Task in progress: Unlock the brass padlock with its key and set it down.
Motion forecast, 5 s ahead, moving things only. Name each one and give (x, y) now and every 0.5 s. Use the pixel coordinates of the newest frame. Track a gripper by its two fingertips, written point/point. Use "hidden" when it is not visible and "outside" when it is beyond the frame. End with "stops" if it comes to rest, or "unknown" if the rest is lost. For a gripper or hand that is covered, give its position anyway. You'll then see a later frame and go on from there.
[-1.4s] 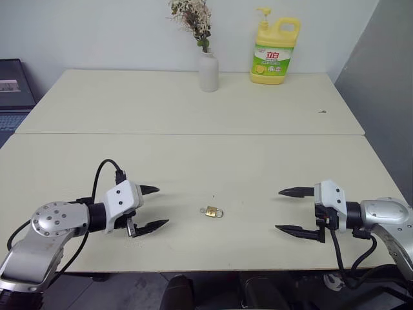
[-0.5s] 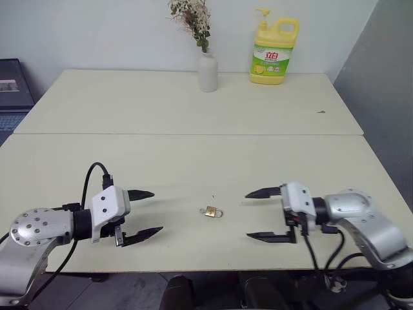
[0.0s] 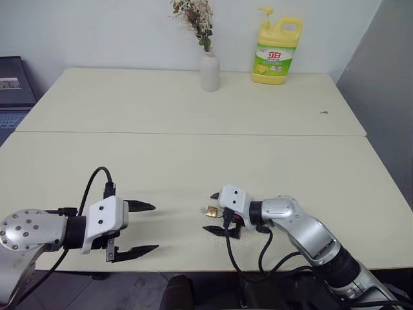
brass padlock: (214, 212) (219, 207) (224, 203) (257, 191) (266, 169) (258, 166) (256, 165) (256, 164) (255, 165) (252, 168) (252, 169)
small silver key: (203, 211) (209, 206) (215, 201) (247, 189) (256, 169) (247, 166) (245, 165) (245, 164) (245, 164) (242, 168) (242, 168)
left gripper: (156, 208)/(159, 245) (161, 203)/(164, 239) (165, 198)/(169, 233) (185, 182)/(192, 214) (207, 159)/(215, 186) (227, 153)/(237, 178) (239, 157)/(246, 174) (246, 162)/(248, 167) (247, 163)/(248, 165) (244, 167)/(245, 169) (245, 167)/(245, 169)
right gripper: (210, 197)/(202, 227) (215, 196)/(209, 218) (221, 195)/(216, 208) (253, 184)/(250, 192) (261, 163)/(261, 173) (253, 160)/(253, 171) (251, 159)/(251, 170) (251, 158)/(250, 169) (251, 158)/(250, 169) (248, 162)/(247, 173) (248, 162)/(246, 173)

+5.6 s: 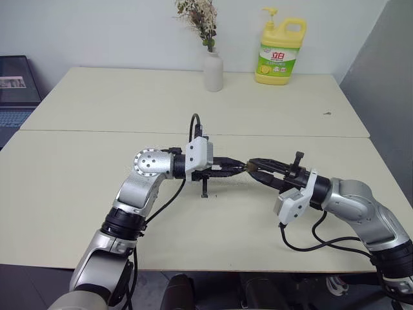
brass padlock: (254, 167) (254, 167) (254, 167) (254, 166) (255, 166) (254, 166) (252, 165) (250, 168) (247, 172) (247, 174) (245, 177)
left gripper: (247, 165)/(247, 169) (241, 160)/(245, 176) (247, 158)/(250, 174) (249, 160)/(252, 173) (252, 163)/(255, 171) (252, 164)/(254, 170) (250, 162)/(252, 169) (248, 165)/(250, 172) (246, 169)/(247, 177) (246, 172)/(247, 180) (244, 174)/(245, 182)
right gripper: (248, 161)/(248, 172) (249, 160)/(248, 171) (248, 160)/(248, 172) (255, 156)/(253, 173) (262, 153)/(258, 175) (276, 159)/(270, 184) (257, 161)/(258, 163) (254, 164)/(254, 167) (256, 166)/(256, 169) (251, 172)/(251, 174) (250, 174)/(250, 176)

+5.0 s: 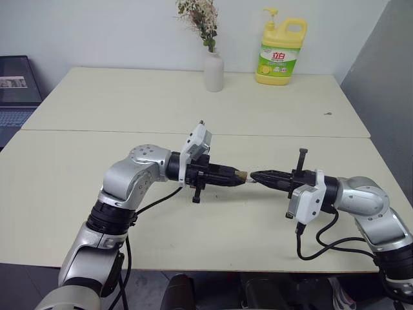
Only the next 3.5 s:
brass padlock: (245, 177) (246, 179) (244, 179) (237, 183) (236, 192) (232, 194) stops
left gripper: (244, 174)/(245, 182) (245, 175)/(247, 184) (244, 174)/(245, 183) (237, 178)/(239, 185) (235, 188)/(237, 194) (232, 189)/(239, 201) (204, 175)/(213, 195) (179, 172)/(188, 196)
right gripper: (250, 174)/(250, 176) (250, 178)/(250, 180) (254, 181)/(253, 185) (270, 189)/(268, 201) (259, 188)/(255, 225) (259, 187)/(254, 223) (269, 188)/(260, 220) (275, 184)/(263, 214)

